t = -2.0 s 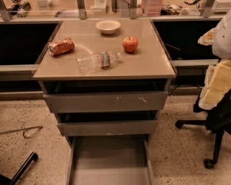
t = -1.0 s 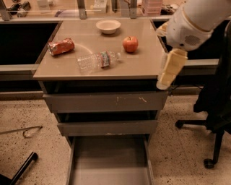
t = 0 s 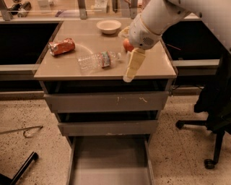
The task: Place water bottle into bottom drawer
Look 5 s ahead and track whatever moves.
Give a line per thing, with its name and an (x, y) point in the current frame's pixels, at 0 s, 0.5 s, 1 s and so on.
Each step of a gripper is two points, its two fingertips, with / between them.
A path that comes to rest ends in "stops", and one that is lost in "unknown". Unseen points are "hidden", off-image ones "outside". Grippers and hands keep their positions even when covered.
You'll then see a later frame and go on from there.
clear plastic water bottle: (98, 61) (98, 61) (98, 61) (98, 61) (98, 61) (98, 61) (98, 61) (97, 60) (96, 60) (94, 59) (96, 65)
robot gripper with yellow fingers: (127, 80)/(119, 35) (109, 75)/(99, 35) (100, 73)/(88, 35) (102, 73)/(91, 38) (103, 73)/(92, 39) (102, 74)/(91, 44) (100, 74)/(90, 49) (97, 71)/(91, 51) (93, 68)/(91, 53) (90, 68)/(88, 51) (91, 75)/(90, 57)

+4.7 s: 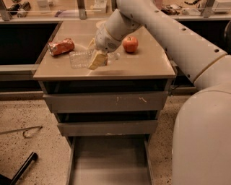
clear plastic water bottle: (93, 59) (97, 69) (98, 85) (98, 98) (104, 113) (111, 128) (113, 131) (115, 137) (116, 146) (116, 152) (116, 153)
robot gripper with yellow fingers: (90, 69)/(88, 51) (91, 78)/(91, 61) (91, 94)/(91, 78) (91, 108)/(91, 93) (97, 121)/(97, 107) (104, 136)/(105, 122) (106, 138)/(107, 125) (108, 143)/(110, 130) (109, 151)/(112, 139) (109, 157)/(112, 145) (109, 159)/(112, 147)

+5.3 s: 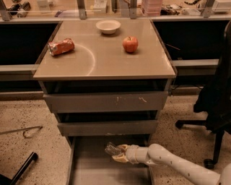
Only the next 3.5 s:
clear plastic water bottle: (119, 154) (118, 160) (118, 163) (118, 165) (117, 165) (117, 165) (117, 165) (118, 168)
robot gripper with yellow fingers: (113, 158)/(117, 147) (112, 164)/(116, 154) (112, 167)/(116, 157) (112, 169)/(116, 158) (112, 169)/(116, 158) (112, 169)/(116, 159) (112, 169)/(116, 159) (112, 175)/(119, 155)

